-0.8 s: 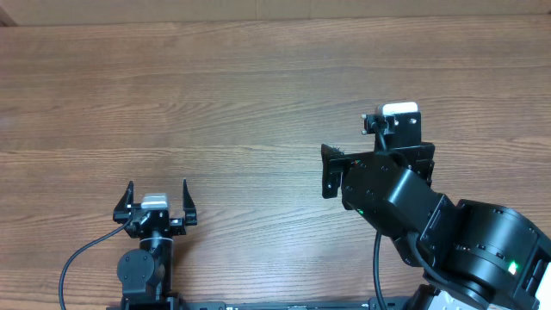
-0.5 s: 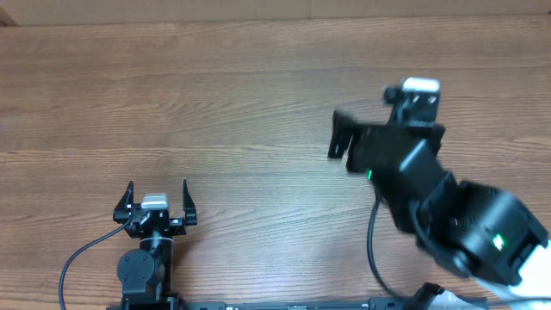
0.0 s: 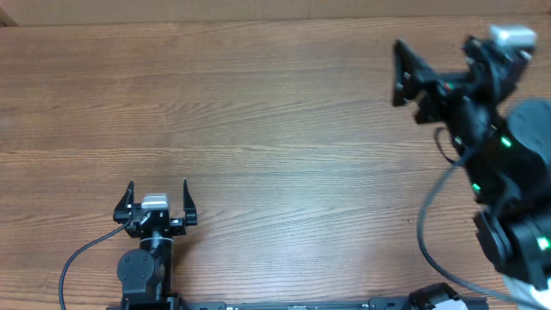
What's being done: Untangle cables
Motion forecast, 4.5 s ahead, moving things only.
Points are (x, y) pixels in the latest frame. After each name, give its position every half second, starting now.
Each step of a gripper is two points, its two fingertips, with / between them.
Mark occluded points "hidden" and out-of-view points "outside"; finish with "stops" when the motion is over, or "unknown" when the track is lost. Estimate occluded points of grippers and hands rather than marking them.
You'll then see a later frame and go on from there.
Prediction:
robot's right gripper: (404, 50)/(467, 45) (439, 117)/(500, 116) (413, 153)/(464, 150) (418, 163)/(471, 162) (408, 168)/(456, 168) (409, 171)/(455, 174) stops

